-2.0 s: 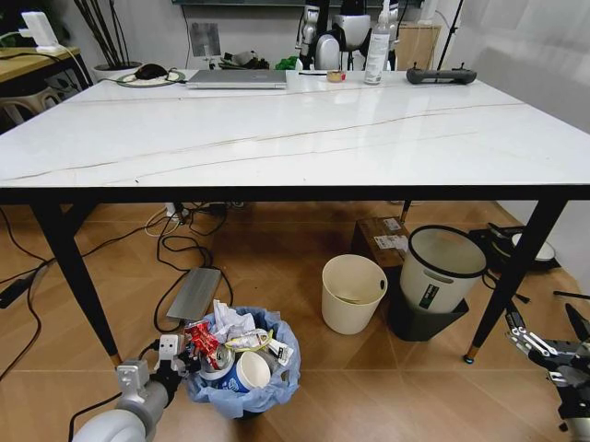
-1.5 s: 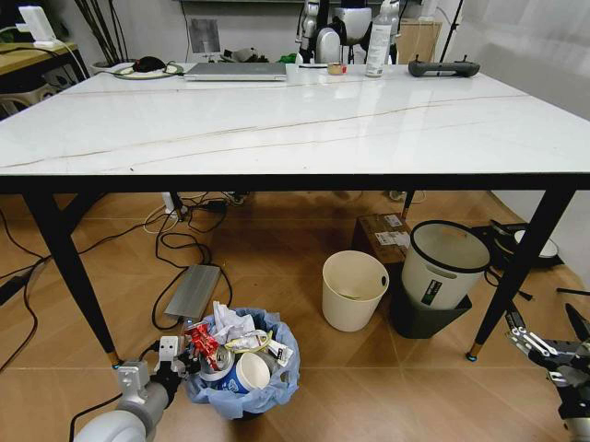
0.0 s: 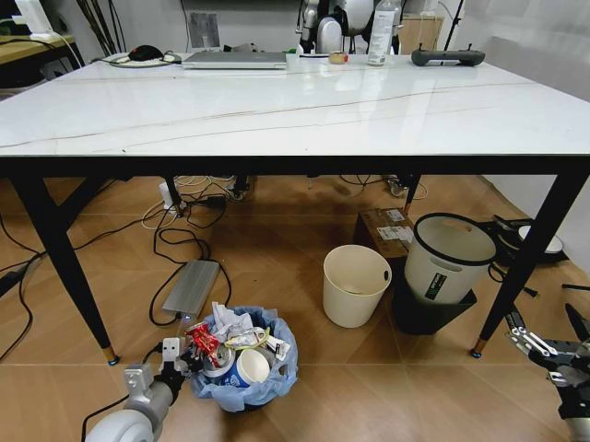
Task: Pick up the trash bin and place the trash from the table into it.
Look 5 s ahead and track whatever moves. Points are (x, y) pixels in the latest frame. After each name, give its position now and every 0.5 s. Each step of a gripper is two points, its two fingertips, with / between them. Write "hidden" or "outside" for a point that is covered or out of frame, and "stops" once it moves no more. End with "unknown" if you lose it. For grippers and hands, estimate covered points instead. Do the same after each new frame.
robot's left gripper: (205, 337)/(205, 337) (204, 342)/(204, 342) (199, 347)/(199, 347) (198, 349)/(199, 349) (189, 350)/(202, 349) (182, 352)/(206, 350) (178, 354)/(210, 353) (172, 371)/(206, 371) (180, 373)/(216, 379) (176, 319)/(216, 329) (147, 306)/(192, 310)

